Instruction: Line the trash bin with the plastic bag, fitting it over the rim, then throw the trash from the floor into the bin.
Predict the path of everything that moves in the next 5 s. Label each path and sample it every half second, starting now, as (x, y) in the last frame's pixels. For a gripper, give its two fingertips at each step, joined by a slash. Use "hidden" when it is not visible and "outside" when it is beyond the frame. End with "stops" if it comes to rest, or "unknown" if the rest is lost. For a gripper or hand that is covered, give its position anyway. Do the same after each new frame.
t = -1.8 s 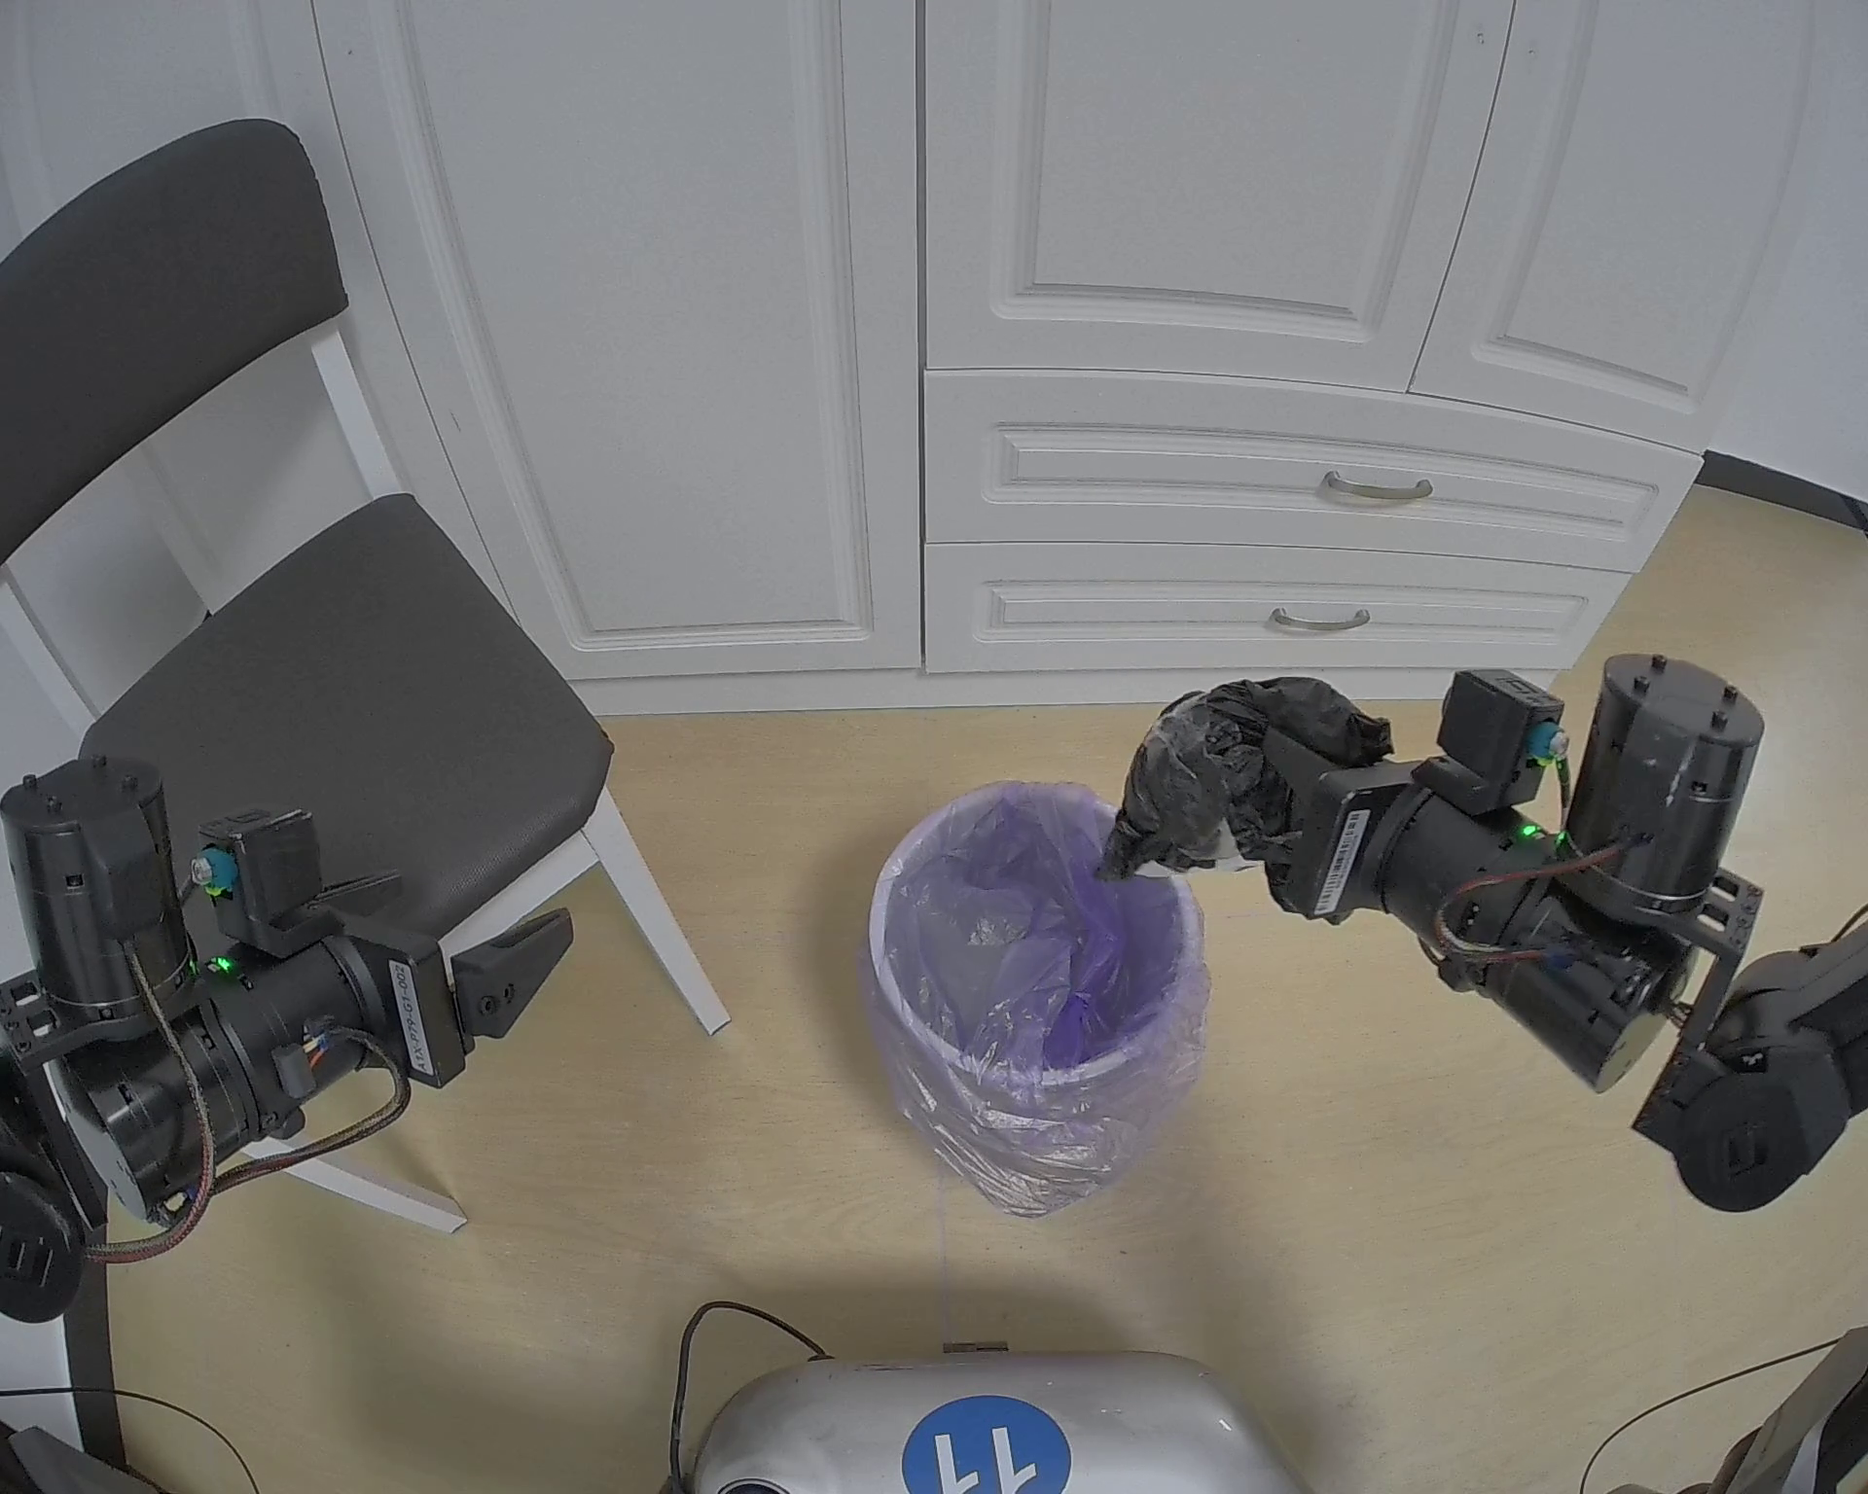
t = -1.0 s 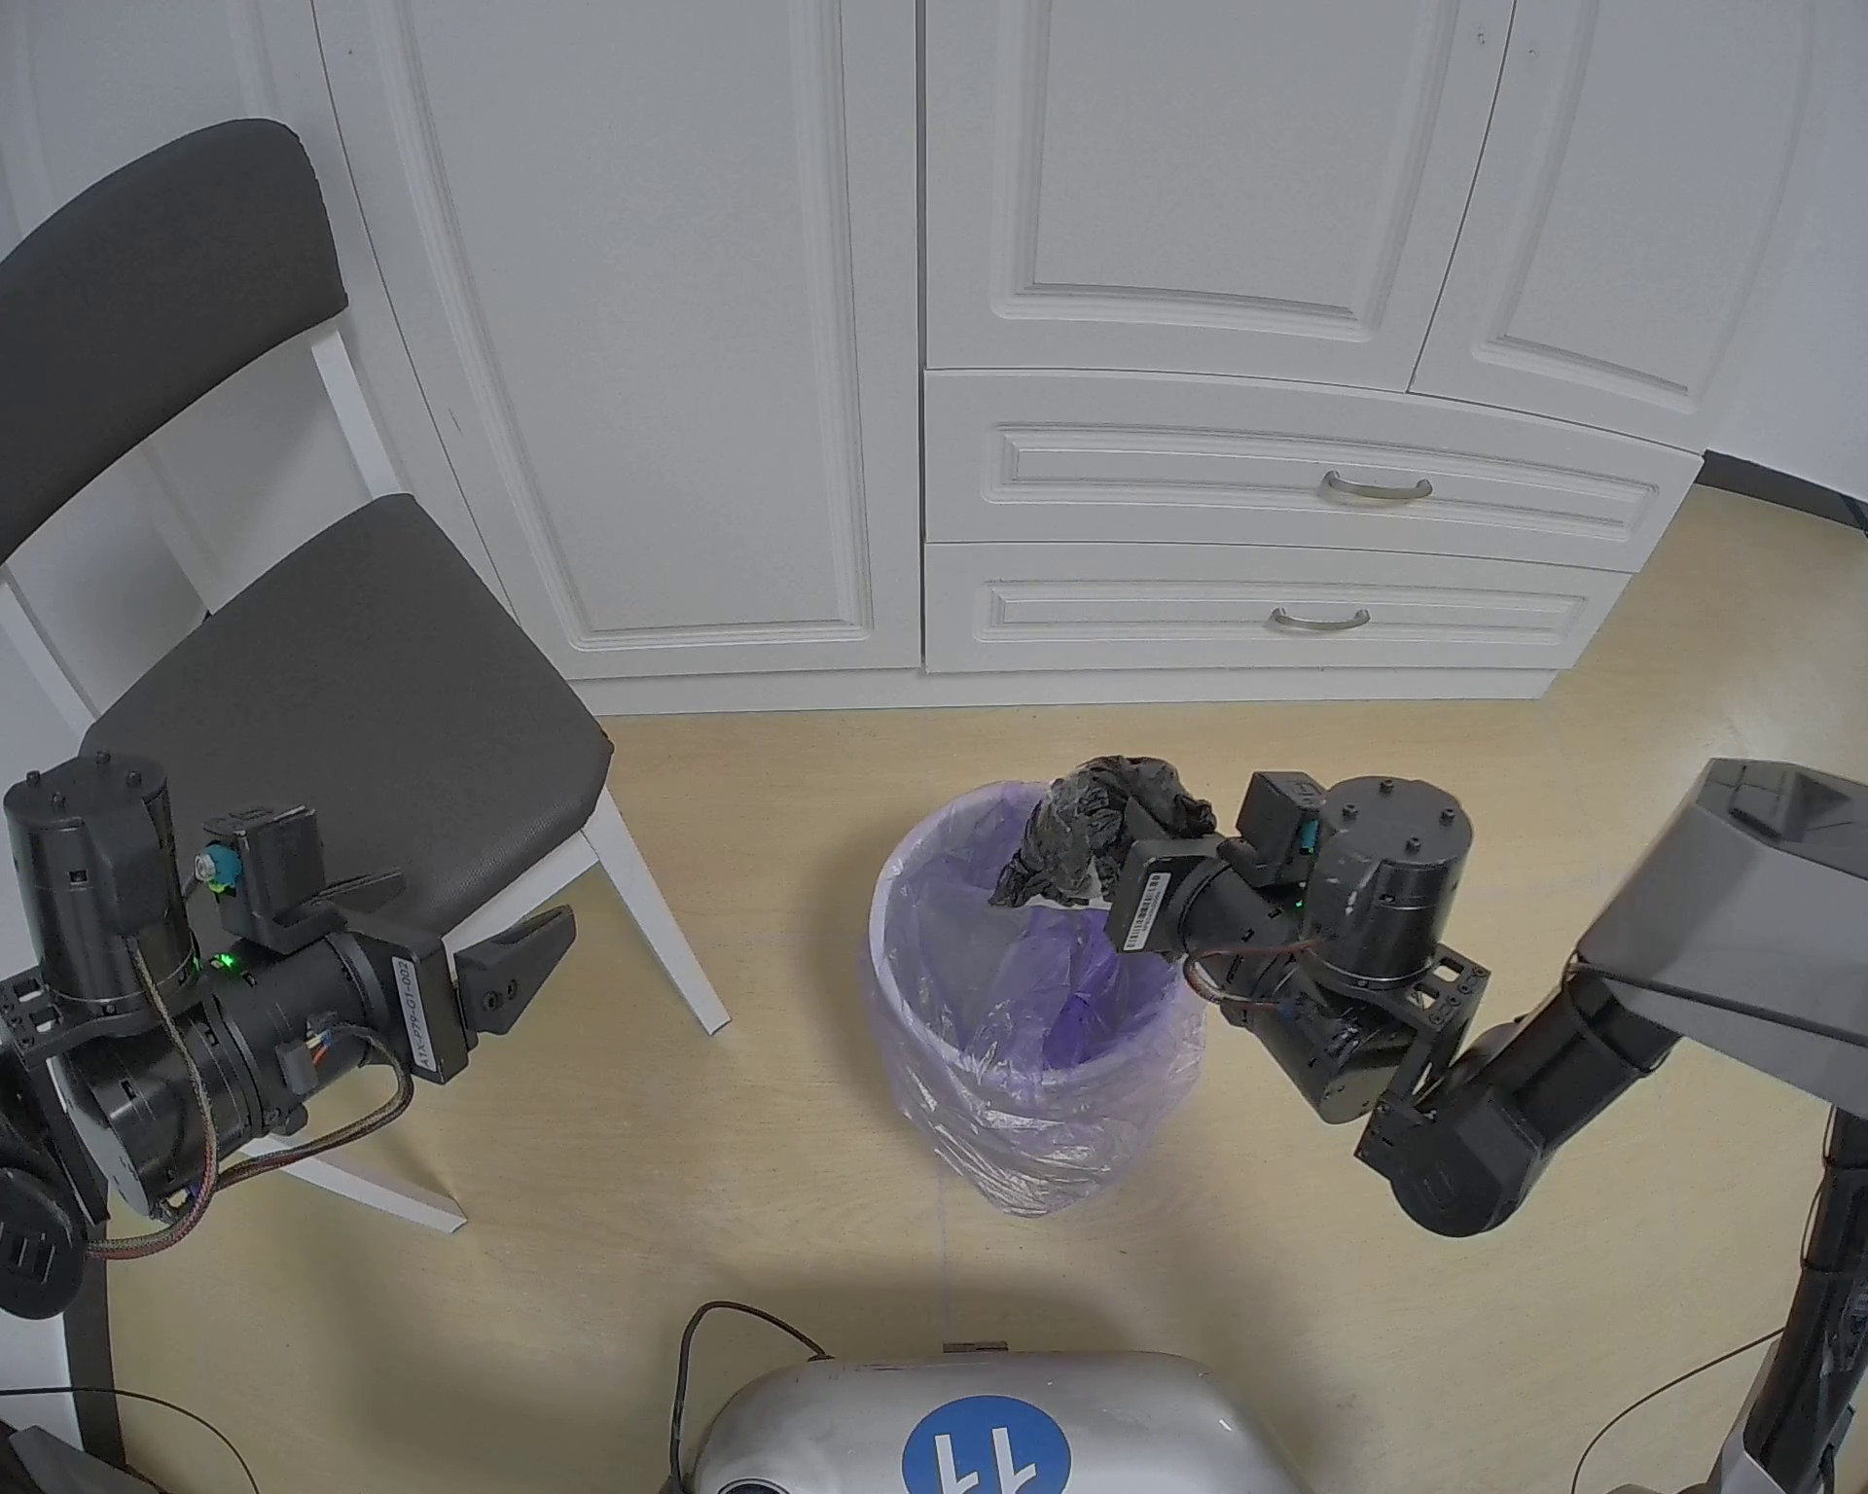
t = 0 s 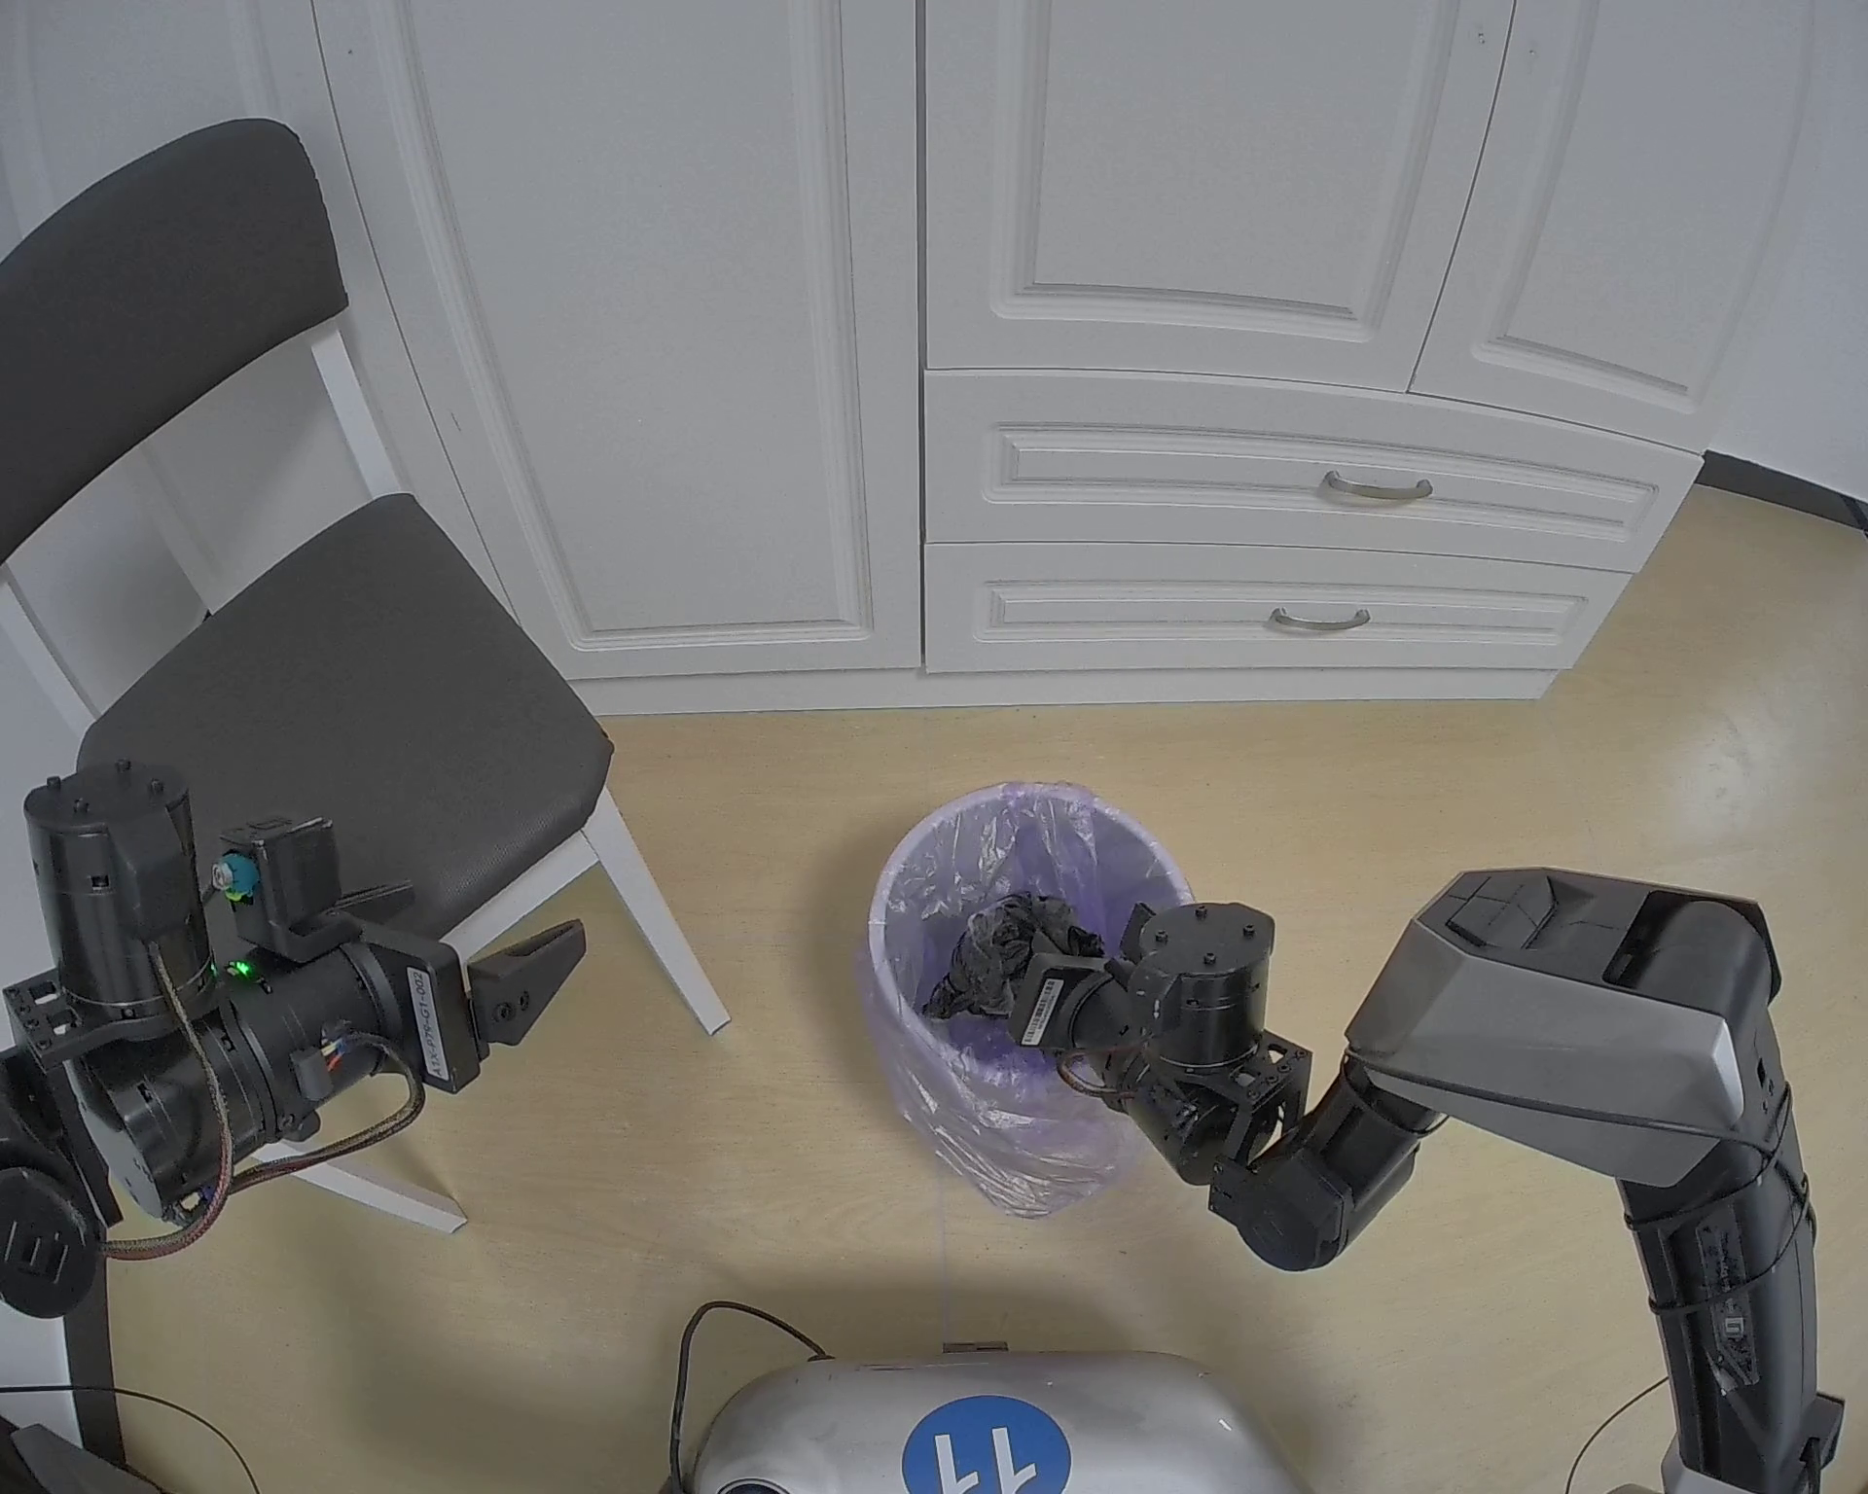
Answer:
crumpled black plastic trash: (1013, 960) (1010, 975) (1024, 937) (1024, 890) (1039, 878) (1039, 902) (1019, 915) (998, 928) stops
robot's left gripper: (415, 903)/(576, 941) (419, 905)/(581, 943) (431, 906)/(592, 943) (436, 913)/(597, 951) (435, 913)/(595, 951) (433, 911)/(594, 948) (433, 911)/(594, 949) (433, 911)/(594, 948) (435, 913)/(596, 951) (442, 907)/(603, 943) (450, 919)/(611, 957)
robot's right gripper: (1043, 937)/(1050, 938) (1029, 948)/(1036, 949) (1056, 910)/(1063, 912) (1069, 867)/(1075, 869) (1075, 851)/(1082, 854) (1063, 865)/(1082, 871) (1012, 849)/(1130, 887) (997, 814)/(1121, 855) (970, 871)/(994, 878) (1017, 903)/(1023, 905) (1038, 931)/(1043, 933)

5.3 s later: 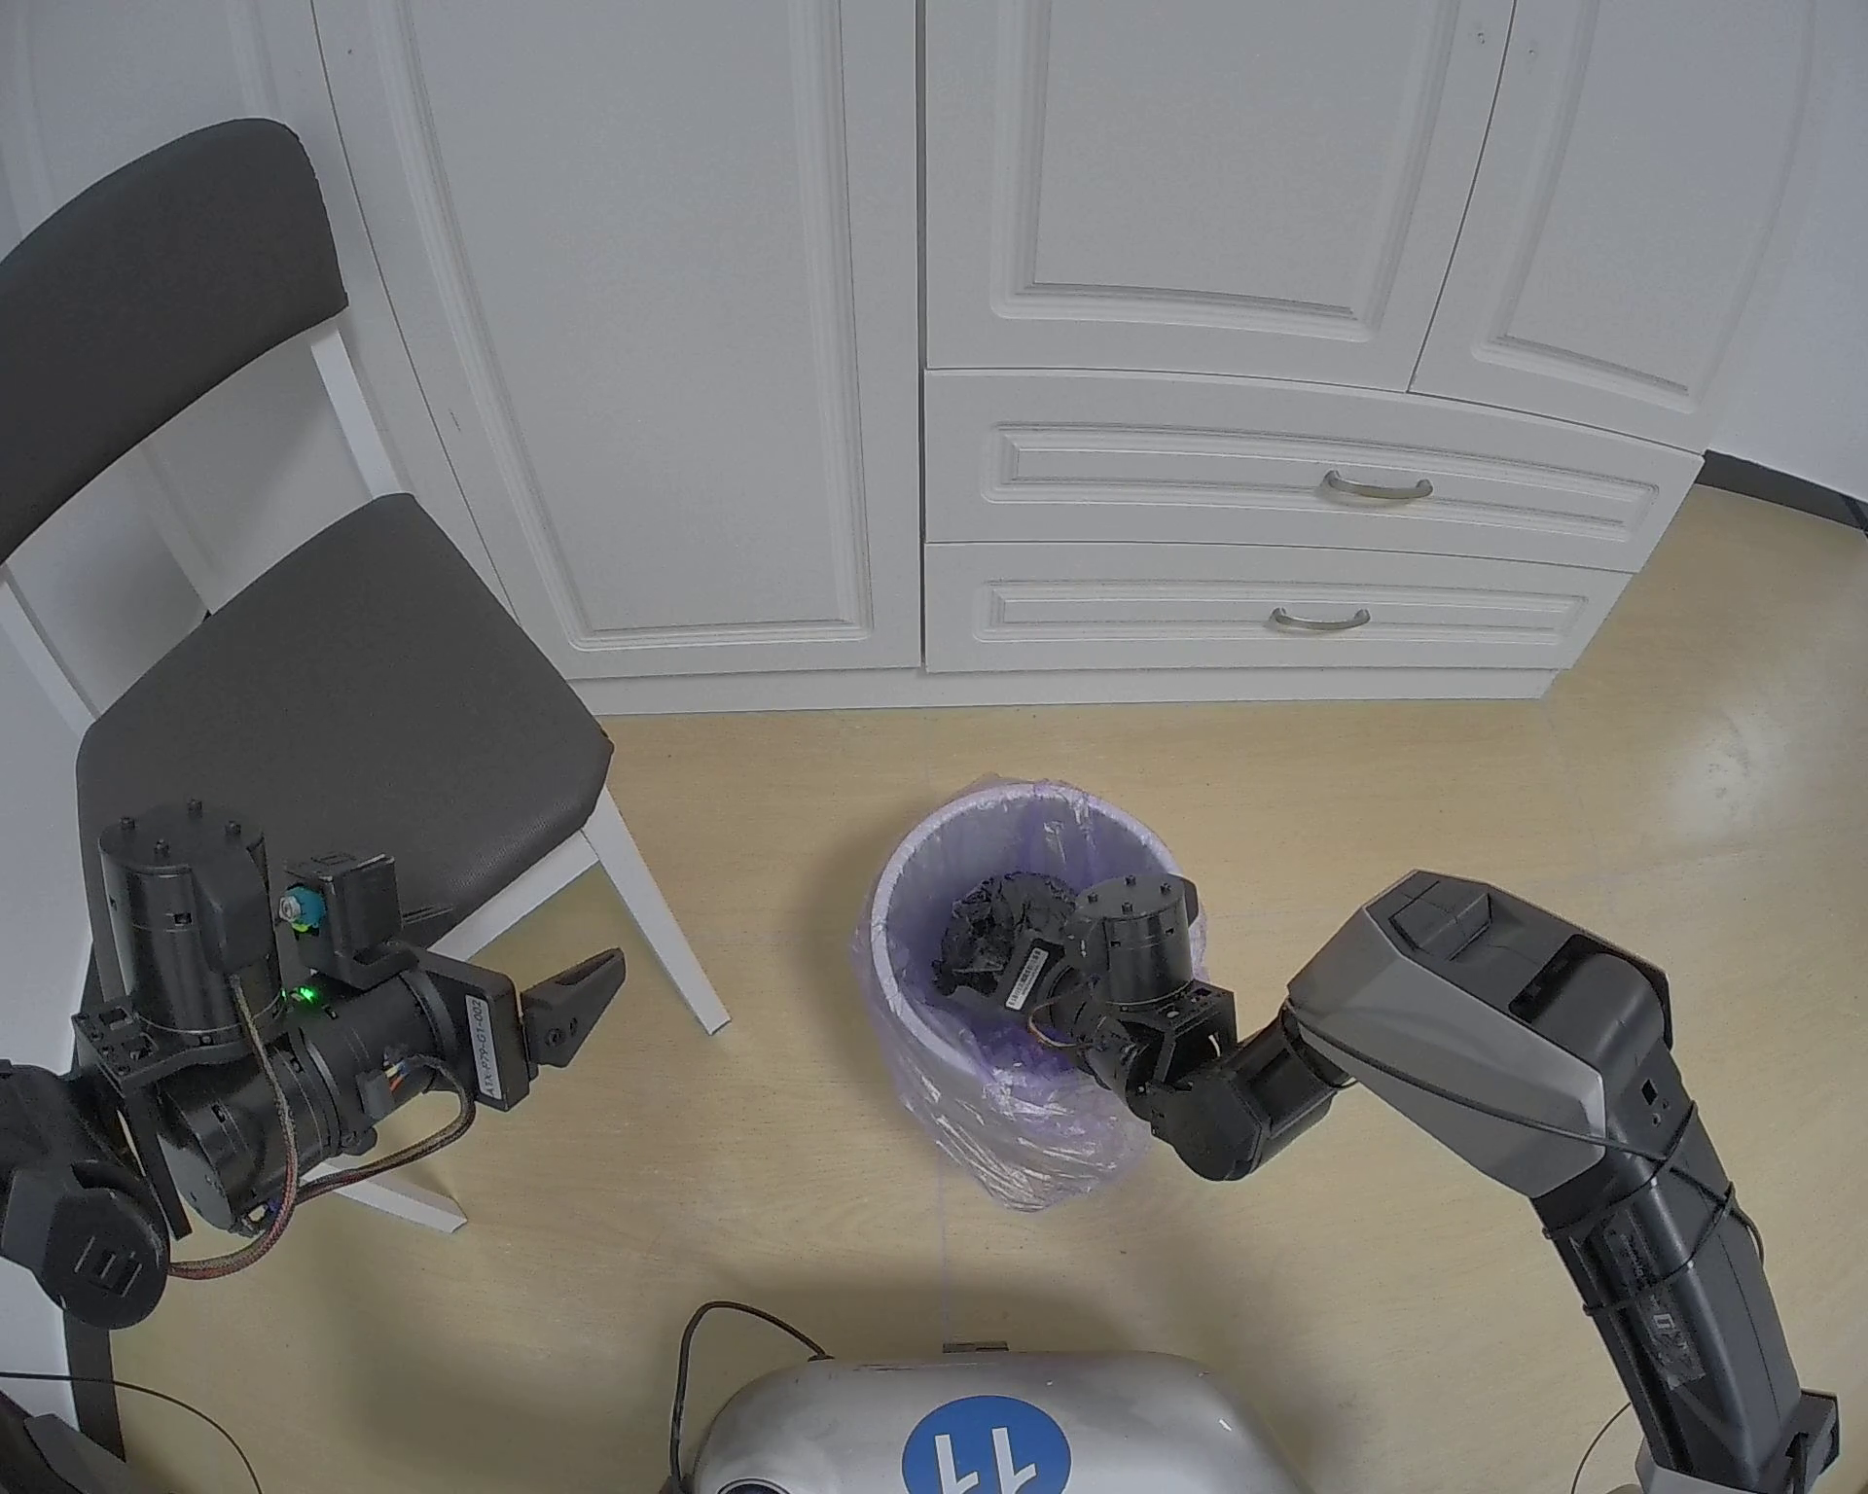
robot's left gripper: (455, 926)/(616, 969) (460, 934)/(620, 978) (456, 923)/(616, 965) (456, 924)/(616, 967) (464, 929)/(628, 976) (400, 897)/(566, 942) (255, 829)/(421, 870) (132, 796)/(291, 829) (64, 831)/(216, 862) outside/(144, 875) outside/(100, 925)
robot's right gripper: (1038, 947)/(1043, 950) (1032, 939)/(1038, 941) (1046, 906)/(1051, 909) (1001, 866)/(1120, 904) (1090, 914)/(1220, 927) (1251, 919)/(1384, 923) (1436, 892)/(1566, 889) (1555, 916)/(1680, 900) (1705, 996)/(1815, 972) (1823, 1115)/outside (1864, 1125)/outside

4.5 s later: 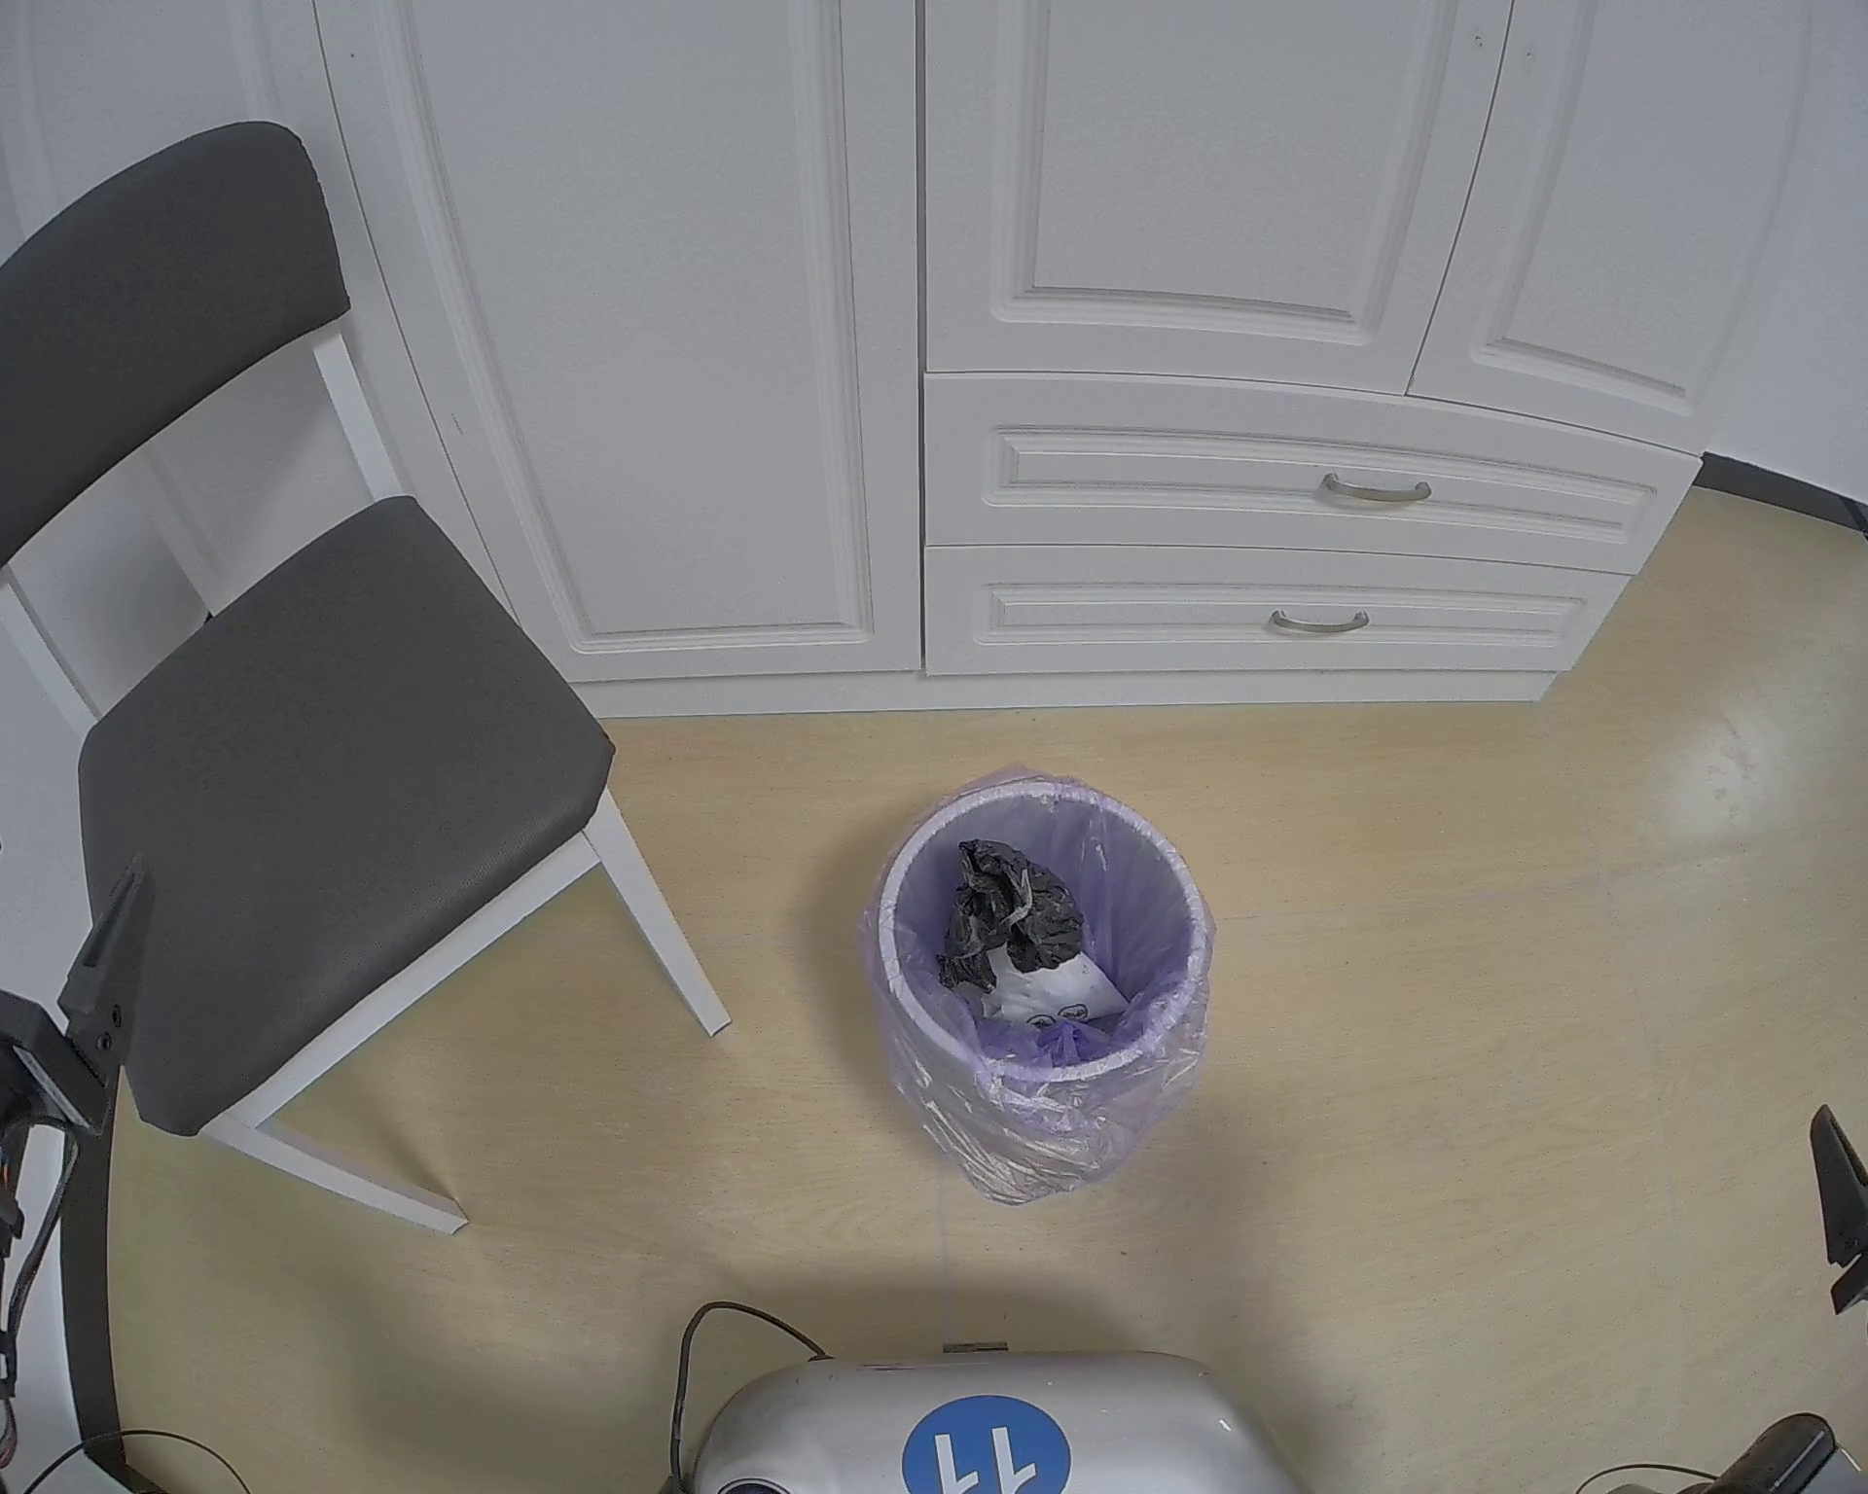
robot's left gripper: outside/(144, 875) outside/(100, 925) outside/(54, 934) outside outside outside outside outside/(30, 1182) outside/(57, 1197) outside/(56, 1196) outside/(92, 1222)
robot's right gripper: (1823, 1115)/outside (1864, 1125)/outside outside outside outside outside outside outside outside outside outside

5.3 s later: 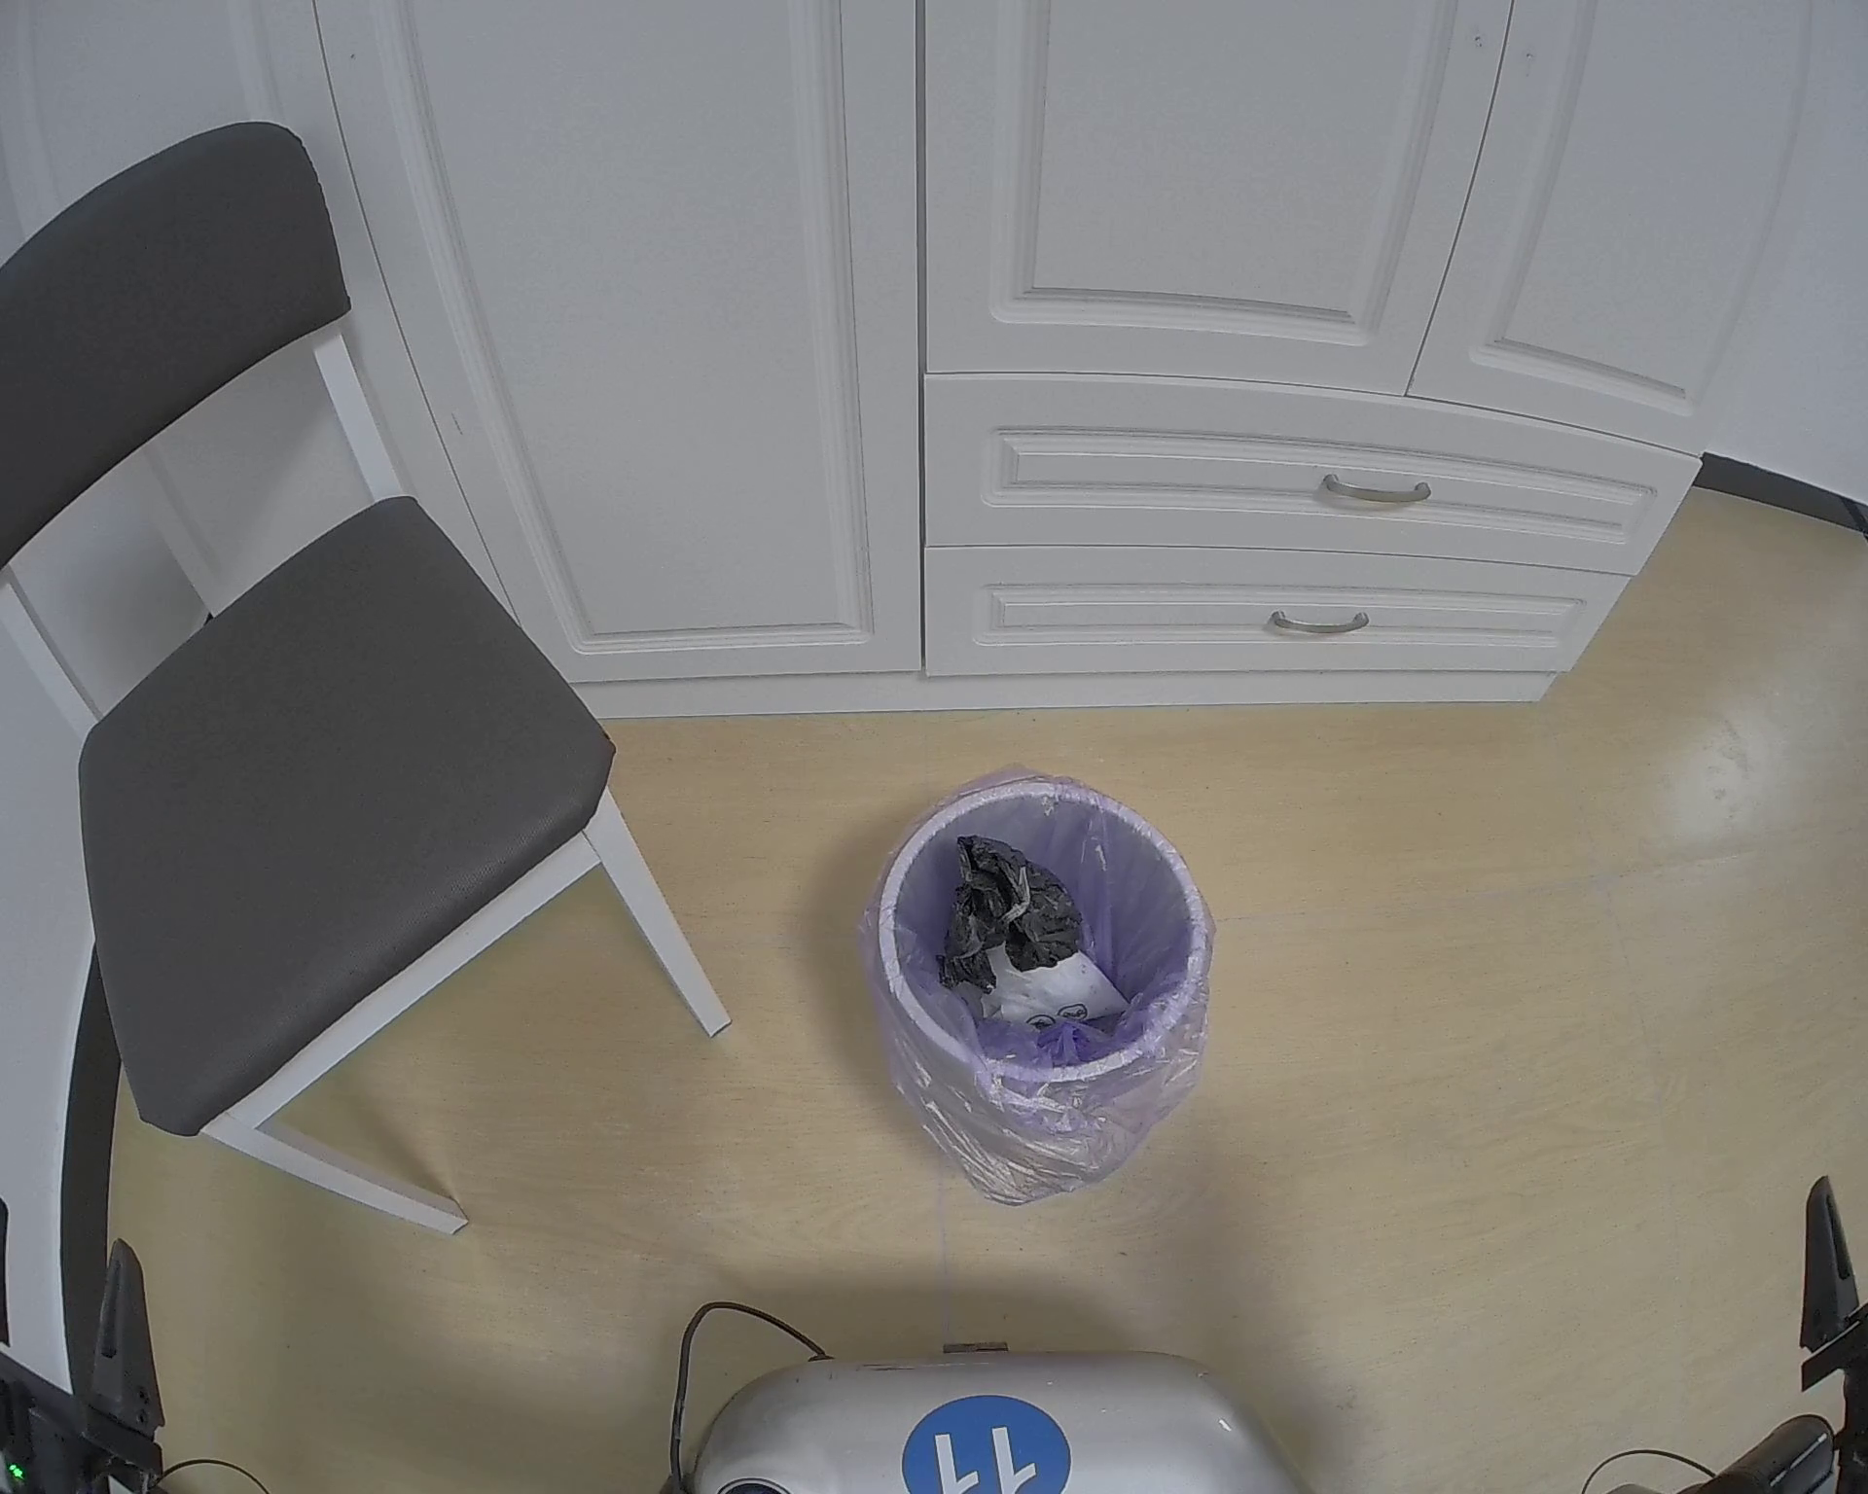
robot's left gripper: (5, 1209)/(129, 1251) (22, 1226)/(149, 1269) (25, 1228)/(152, 1272) (32, 1235)/(159, 1279) (51, 1237)/(183, 1296) (83, 1256)/(221, 1328) stops
robot's right gripper: (1823, 1184)/outside (1775, 1232)/outside (1762, 1245)/(1866, 1178) (1746, 1263)/(1854, 1181) (1769, 1239)/(1863, 1187) (1768, 1240)/(1861, 1189) (1740, 1269)/(1840, 1206) stops

